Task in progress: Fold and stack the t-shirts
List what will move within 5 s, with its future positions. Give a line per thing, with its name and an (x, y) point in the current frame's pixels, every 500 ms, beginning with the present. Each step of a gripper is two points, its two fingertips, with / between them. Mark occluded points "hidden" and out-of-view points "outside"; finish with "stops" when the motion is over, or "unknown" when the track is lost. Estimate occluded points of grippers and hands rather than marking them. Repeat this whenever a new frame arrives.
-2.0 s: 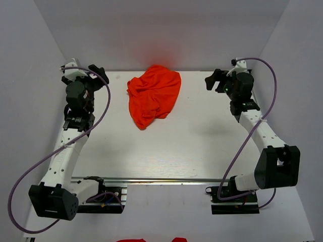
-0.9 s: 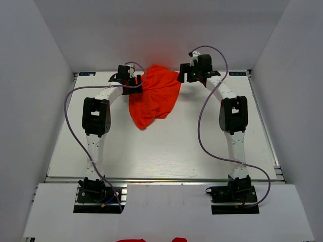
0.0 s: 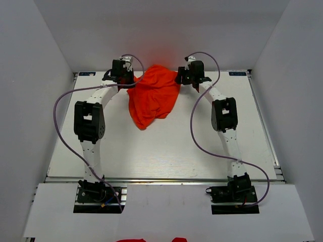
orange-red t-shirt: (153, 94) (154, 95) (149, 101) (158, 86) (171, 65) (173, 76) (177, 115) stops
robot's left gripper: (135, 85)/(135, 85) (139, 93)/(139, 93) (137, 99)/(137, 99) (127, 82)/(127, 82) (103, 34)/(103, 34) (105, 23)/(105, 23) (119, 91)/(134, 89) (123, 111)/(136, 108) (132, 125)/(140, 124) (135, 126)/(141, 125) (138, 125)/(138, 125)
robot's right gripper: (176, 80)/(182, 79) (173, 83)/(182, 82) (170, 95)/(170, 95) (178, 66)/(178, 66) (220, 18)/(220, 18) (223, 19)/(223, 19) (195, 82)/(209, 78) (202, 90)/(217, 90) (207, 109)/(223, 109) (208, 121)/(225, 122) (204, 140)/(218, 142)

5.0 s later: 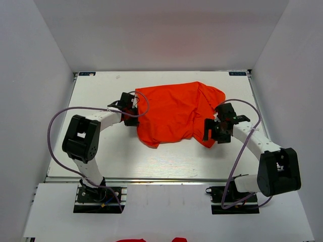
orange-red t-shirt: (178, 113) (179, 112) (177, 103) (187, 77) (201, 62) (195, 93) (178, 119) (173, 122) (172, 117) (171, 117) (172, 123)
robot's left gripper: (138, 125)/(138, 125) (137, 115)/(137, 115) (134, 85)/(134, 85) (114, 45)/(114, 45) (83, 19)/(83, 19) (69, 25)/(69, 25) (109, 65)/(109, 65) (119, 84)/(119, 84) (120, 70)/(120, 70) (125, 76)/(125, 76) (120, 86)/(120, 86)
robot's right gripper: (204, 140)/(218, 142) (209, 142)/(209, 142) (227, 93)/(227, 93) (274, 47)/(274, 47) outside outside (256, 60)/(256, 60) (223, 77)/(223, 77) (218, 63)/(218, 63) (214, 67)/(214, 67) (220, 86)/(220, 86)

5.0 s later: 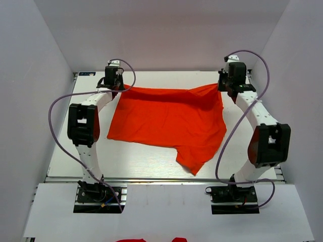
orange-red t-shirt: (172, 123) (173, 128) (172, 129) (172, 128) (174, 122) (176, 112) (177, 110) (177, 110) (177, 110) (177, 110) (177, 106)
robot's left gripper: (120, 85)/(120, 85) (119, 102)/(119, 102) (108, 105)/(123, 100) (126, 101)/(139, 97) (131, 89)/(143, 84) (128, 83)/(141, 79) (109, 109)/(124, 104) (112, 125)/(126, 119) (120, 120)/(122, 119) (121, 120)/(121, 120) (125, 96)/(125, 96)
robot's right gripper: (220, 84)/(220, 84) (217, 124)/(217, 124) (210, 112)/(221, 115) (201, 110)/(211, 113) (204, 90)/(213, 93) (209, 80)/(219, 81) (202, 121)/(216, 120) (195, 143)/(209, 140) (196, 144)/(203, 143) (197, 141)/(197, 141) (202, 117)/(202, 117)

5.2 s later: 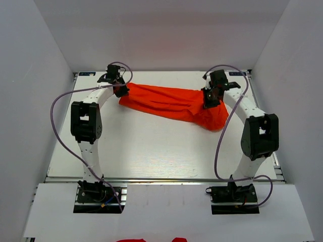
orange-red t-shirt: (178, 105) (177, 102) (177, 101) (176, 101) (174, 105) (171, 120) (170, 120) (170, 120) (170, 120) (170, 119) (171, 117)
robot's left gripper: (127, 93)/(127, 93) (128, 87)/(128, 87) (120, 82)/(131, 73) (132, 82)/(144, 77) (130, 111)/(143, 106) (145, 164)/(160, 163) (129, 136)/(147, 133) (101, 140)/(117, 131) (102, 145)/(117, 136) (100, 146)/(116, 137) (98, 146)/(114, 138)
robot's right gripper: (205, 108)/(205, 108) (210, 95)/(211, 95) (205, 85)/(219, 83) (197, 106)/(209, 107) (197, 95)/(209, 98) (177, 85)/(187, 86) (176, 90)/(189, 85) (164, 149)/(170, 136) (150, 167)/(152, 153) (148, 159)/(149, 157) (147, 152)/(147, 151)

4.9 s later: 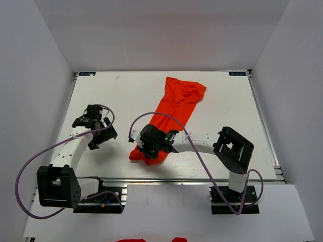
orange-red t-shirt: (170, 118) (173, 113) (175, 110) (176, 108) (176, 106) (176, 106) (176, 106) (176, 106) (176, 106) (175, 110) (167, 127)
robot's left gripper: (99, 147)/(114, 138) (100, 142)/(116, 135) (102, 137)/(118, 130) (105, 135)/(120, 129) (106, 130)/(121, 124) (110, 130)/(125, 124) (110, 131)/(126, 125) (110, 129)/(125, 124) (107, 131)/(122, 125) (106, 136)/(122, 130) (105, 137)/(121, 131)
robot's right gripper: (147, 156)/(147, 155) (155, 133)/(156, 132) (165, 114)/(166, 113) (171, 108)/(172, 108) (178, 95)/(190, 89) (166, 112)/(174, 104) (172, 108)/(181, 104) (172, 114)/(182, 104) (164, 135)/(170, 123) (166, 131)/(166, 130) (161, 145)/(161, 145)

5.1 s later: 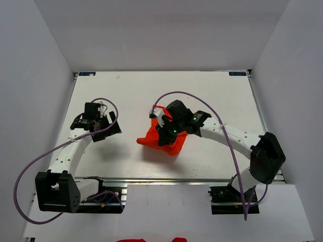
orange-red t-shirt: (166, 131) (166, 131) (167, 128) (169, 127) (170, 127) (170, 127) (171, 127) (170, 125) (159, 118) (121, 96) (107, 88)
robot's left gripper: (105, 137)/(121, 131) (104, 137)/(120, 131) (104, 137)/(120, 132) (108, 131)/(123, 126) (118, 120)/(132, 117) (143, 109)/(155, 109) (151, 116)/(163, 119) (159, 120)/(165, 122) (152, 113)/(152, 113) (109, 88)/(109, 88) (91, 82)/(91, 82)
robot's right gripper: (160, 143)/(160, 143) (164, 128)/(164, 128) (170, 115)/(170, 115) (176, 114)/(177, 114) (176, 105)/(186, 101) (173, 122)/(181, 121) (175, 119)/(182, 119) (181, 104)/(192, 102) (193, 104)/(206, 103) (200, 103)/(214, 102) (203, 103)/(217, 103)

